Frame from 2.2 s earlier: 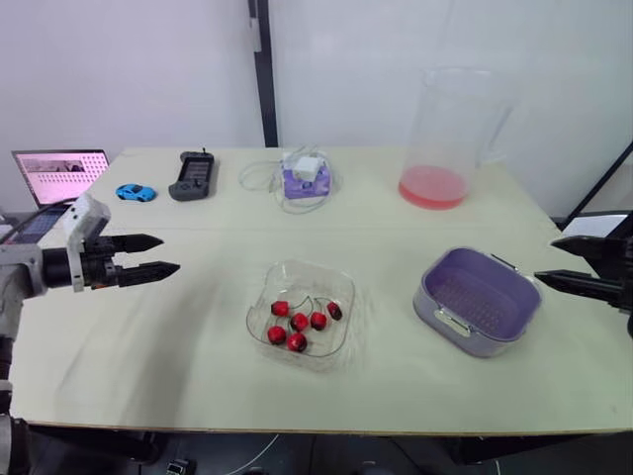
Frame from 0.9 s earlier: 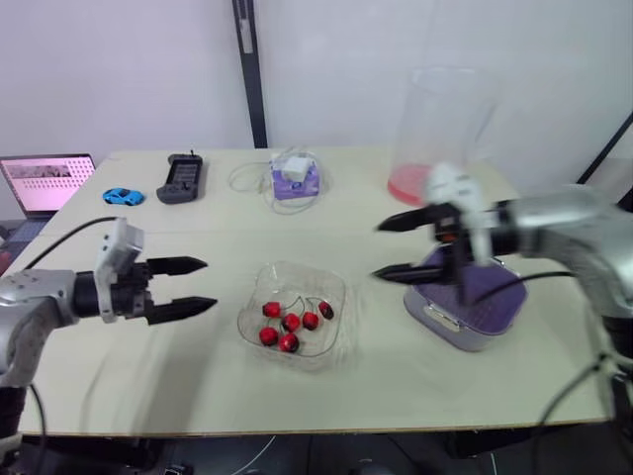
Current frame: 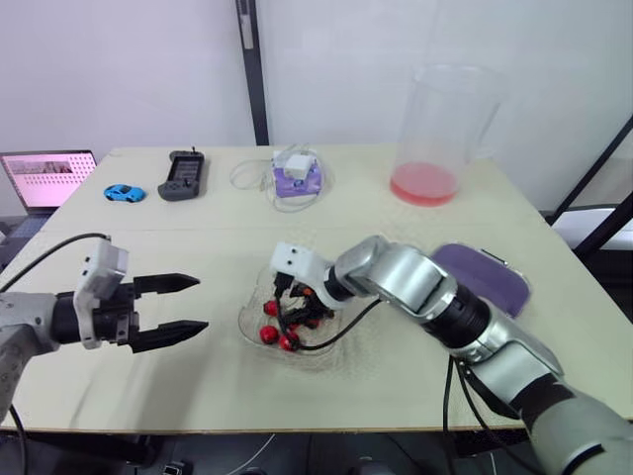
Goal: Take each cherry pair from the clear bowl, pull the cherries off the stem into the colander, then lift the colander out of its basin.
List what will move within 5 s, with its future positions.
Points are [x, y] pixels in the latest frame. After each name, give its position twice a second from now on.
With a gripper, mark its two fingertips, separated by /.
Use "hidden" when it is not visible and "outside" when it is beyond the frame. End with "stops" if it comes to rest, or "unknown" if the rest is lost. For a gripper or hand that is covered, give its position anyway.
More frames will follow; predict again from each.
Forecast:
red cherry: [291, 321] [290, 320] [292, 306] [285, 282] [278, 258] [274, 239] [275, 239] [269, 239] [269, 255] [279, 258] [288, 271]
red cherry: [272, 308] [270, 308] [275, 306] [268, 281] [260, 257] [253, 238] [249, 238] [246, 242] [246, 256] [254, 260] [256, 261]
green forked cherry stem: hidden hidden hidden hidden hidden [267, 216] [268, 214] [265, 217] [266, 232] [275, 236] [277, 238]
left gripper: [201, 281]/[209, 324] [198, 277]/[208, 318] [197, 264]/[210, 301] [224, 240]/[235, 270] [251, 216]/[261, 240] [274, 198]/[281, 213] [279, 201]/[281, 203] [277, 203]/[279, 205] [278, 215]/[280, 218] [288, 219]/[290, 222] [290, 220]/[292, 223]
right gripper: [288, 296]/[280, 320] [291, 305]/[283, 328] [292, 300]/[286, 313] [284, 274]/[282, 288] [276, 248]/[277, 263] [270, 228]/[274, 243] [274, 228]/[280, 251] [298, 226]/[301, 276] [313, 237]/[296, 267] [282, 247]/[267, 265] [288, 261]/[276, 277]

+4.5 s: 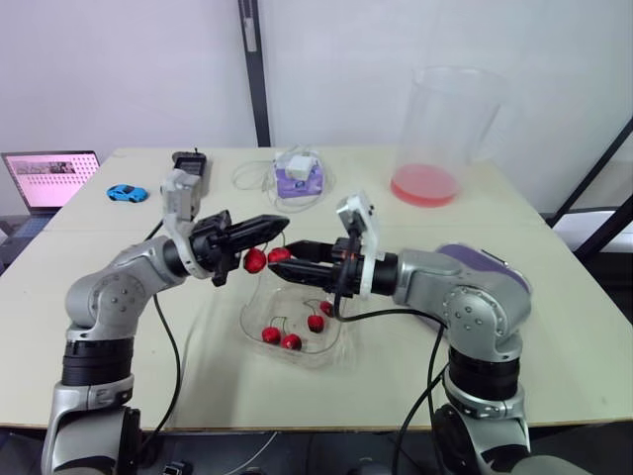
red cherry: [279, 258] [288, 271] [297, 283] [320, 293] [403, 295] [471, 296] [476, 296] hidden [480, 292] stops
red cherry: [254, 260] [256, 261] [258, 262] [260, 262] [260, 262] [260, 262] [262, 260] [263, 259] [265, 256] [270, 266] [280, 288]
right gripper: [282, 247]/[267, 265] [288, 261]/[276, 277] [294, 274]/[285, 289] [317, 283]/[310, 298] [410, 274]/[397, 297] [455, 261]/[438, 291] [326, 237]/[311, 268] [277, 244]/[256, 268] [267, 246]/[253, 260] [271, 259]/[257, 273] [277, 281]/[270, 294]

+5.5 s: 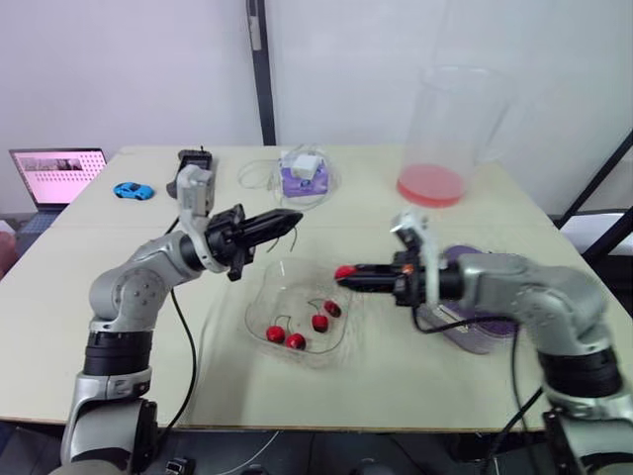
red cherry: hidden [483, 290] [479, 287] [474, 285] [471, 284] [468, 283] [461, 281] hidden hidden hidden [446, 278]
red cherry: [345, 274] [460, 290] [483, 325] [486, 332] [487, 333] [489, 334] [485, 332] hidden hidden hidden hidden
green forked cherry stem: [283, 237] [266, 247] [264, 249] [225, 277] [177, 329] [160, 350] [155, 352] [151, 354] stops
left gripper: [301, 213]/[303, 216] [282, 225]/[284, 228] [280, 228]/[282, 230] [243, 256]/[245, 258] [192, 310]/[194, 312] [155, 292]/[170, 294] [192, 255]/[205, 280] [227, 257]/[233, 295] [227, 266]/[235, 305] stops
right gripper: [344, 267]/[336, 282] [461, 269]/[456, 291] [485, 250]/[478, 285] [411, 236]/[413, 280] [355, 241]/[362, 287] [359, 236]/[364, 279] [343, 240]/[341, 283] [320, 262]/[314, 305] [305, 289]/[300, 332] [290, 309]/[286, 346] [287, 324]/[286, 347]

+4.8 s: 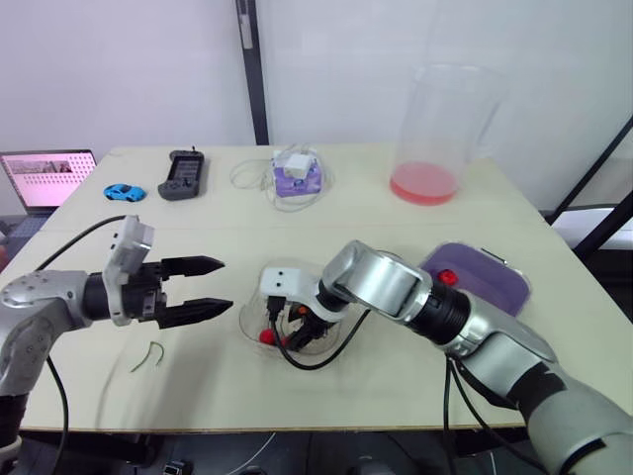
red cherry: [287, 341] [291, 338] [293, 321] [295, 281] [315, 240] [312, 244] [310, 247] [312, 248] [323, 260] [324, 263] [333, 266]
red cherry: [268, 337] [270, 335] [272, 324] [269, 283] [290, 245] [286, 249] [282, 252] [289, 253] [299, 264] stops
green forked cherry stem: hidden [275, 319] [275, 305] [274, 263] [292, 228] [289, 234] [285, 239] [290, 239] [297, 248] [299, 250] [303, 253]
left gripper: [225, 264]/[233, 303] [228, 269]/[236, 307] [230, 260]/[240, 297] [233, 220]/[244, 248] [257, 211]/[267, 232] [276, 218]/[282, 229] [295, 225]/[298, 227] [302, 225]/[305, 227] [311, 233]/[313, 236] stops
right gripper: [285, 320]/[284, 347] [291, 330]/[290, 346] [294, 312]/[291, 329] [296, 275]/[295, 288] [308, 233]/[314, 249] [305, 236]/[312, 253] [303, 239]/[310, 257] [329, 220]/[312, 268] [324, 238]/[312, 282] [313, 252]/[307, 272] [322, 260]/[318, 274]

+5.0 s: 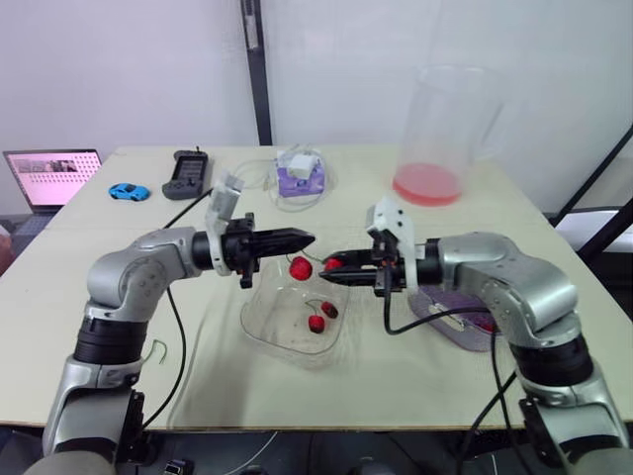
red cherry: [333, 266] [410, 255] [460, 292] [494, 314] hidden hidden hidden hidden hidden [490, 297] [490, 299]
red cherry: [301, 268] [298, 267] [299, 263] [305, 257] [306, 256] [305, 256] [303, 255] [317, 267] [363, 267] [467, 279] [464, 292]
green forked cherry stem: [303, 253] [303, 253] [303, 249] [309, 242] [309, 241] [305, 239] [301, 239] [309, 240] [312, 237] [305, 238] [284, 251]
left gripper: [314, 236]/[315, 238] [311, 236]/[313, 238] [311, 231]/[313, 234] [315, 224]/[318, 226] [315, 222]/[318, 225] [315, 221]/[318, 224] [315, 221]/[318, 224] [316, 220]/[318, 223] [316, 217]/[318, 219] [310, 217]/[312, 220] [287, 230]/[292, 234]
right gripper: [322, 260]/[318, 274] [400, 249]/[394, 262] [452, 257]/[439, 285] [355, 237]/[347, 273] [303, 228]/[289, 269] [299, 245]/[286, 270] [298, 249]/[288, 266] [313, 260]/[304, 276] [359, 260]/[351, 275] [465, 259]/[456, 281] [447, 228]/[442, 266]

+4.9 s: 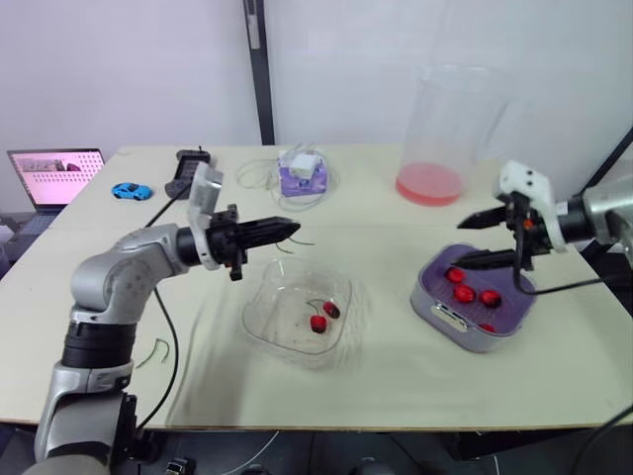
red cherry: [464, 293] [466, 289] [468, 286] [469, 284] hidden hidden hidden hidden [444, 283] stops
red cherry with dark patch: [318, 324] [318, 324] [319, 324] [319, 324] [319, 324] [319, 324] [318, 323] [316, 322] [291, 318] [283, 316] [281, 315]
green forked cherry stem: [293, 242] [247, 285] [201, 328] [173, 353] [173, 353] [173, 352] [172, 353] stops
left gripper: [298, 223]/[301, 226] [244, 261]/[257, 268] [190, 300]/[212, 310] [167, 314]/[193, 331] [191, 293]/[212, 321] [215, 273]/[230, 310] [221, 261]/[236, 302] [220, 255]/[235, 297] stops
right gripper: [456, 227]/[450, 263] [410, 234]/[410, 277] [363, 242]/[369, 290] [331, 254]/[339, 304] [321, 273]/[322, 318] [311, 292]/[306, 333] [313, 309]/[309, 338] [314, 312]/[312, 332] [291, 310]/[288, 327] [288, 307]/[285, 326] [293, 305]/[289, 324]

